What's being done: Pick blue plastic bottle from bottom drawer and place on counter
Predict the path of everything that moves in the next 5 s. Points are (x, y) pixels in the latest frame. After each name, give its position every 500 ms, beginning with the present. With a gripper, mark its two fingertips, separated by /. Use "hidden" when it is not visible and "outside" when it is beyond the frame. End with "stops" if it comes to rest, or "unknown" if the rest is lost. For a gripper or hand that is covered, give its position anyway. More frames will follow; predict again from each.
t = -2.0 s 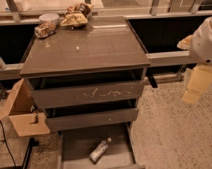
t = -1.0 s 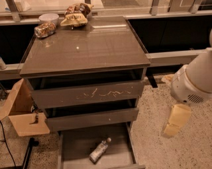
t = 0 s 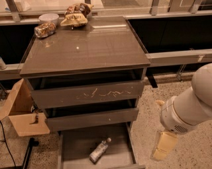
robot gripper: (156, 101)/(154, 159) (151, 106)/(151, 161) (141, 110)/(146, 164) (131, 112)/(140, 164) (124, 114)/(137, 165) (119, 117)/(136, 165) (115, 119)/(134, 163) (112, 120)/(131, 161) (111, 123)/(130, 161) (111, 126)/(129, 162) (109, 131)/(126, 164)

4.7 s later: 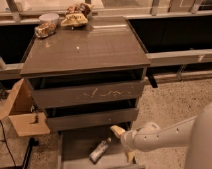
robot gripper: (111, 127)/(129, 162) (108, 133)/(125, 165) (104, 140)/(120, 168) (103, 139)/(118, 168) (99, 140)/(114, 166) (95, 142)/(108, 163) (91, 144)/(103, 160) (90, 145)/(101, 160) (92, 143)/(103, 157) (94, 141)/(104, 154) (95, 143)/(104, 153)

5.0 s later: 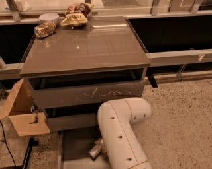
clear plastic bottle with blue-white label: (99, 147) (99, 147) (99, 148) (100, 148) (103, 147) (108, 145) (110, 145) (107, 145) (102, 147) (99, 148) (100, 144)
robot gripper: (95, 143)/(104, 153) (95, 143)/(104, 153) (95, 143)/(103, 153) (95, 143)/(104, 153) (98, 142)/(107, 152) (104, 139)/(113, 151) (106, 138)/(116, 151) (103, 138)/(112, 151) (97, 140)/(108, 153) (94, 140)/(105, 154) (95, 136)/(105, 150)

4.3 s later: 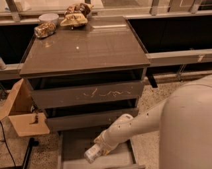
clear plastic bottle with blue-white label: (99, 149) (99, 145) (100, 141) (101, 136) (103, 129) (105, 124) (104, 120) (103, 112) (103, 104) (103, 99) (101, 90)
robot gripper: (94, 141)/(104, 155) (95, 137)/(105, 151) (96, 133)/(105, 147) (98, 128)/(106, 143) (100, 121)/(107, 137) (101, 116)/(108, 132) (101, 112)/(108, 128) (100, 103)/(108, 120) (100, 94)/(109, 112) (99, 89)/(108, 107) (98, 80)/(107, 98)

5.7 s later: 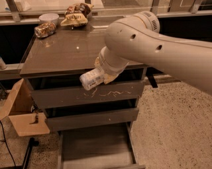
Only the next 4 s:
clear plastic bottle with blue-white label: (100, 75) (99, 64) (98, 53) (97, 52) (96, 51) (94, 51) stops
robot gripper: (95, 64)/(105, 83) (94, 54)/(104, 72) (94, 43)/(103, 60) (93, 43)/(101, 59) (92, 42)/(99, 58) (91, 43)/(97, 58) (90, 45)/(96, 59) stops

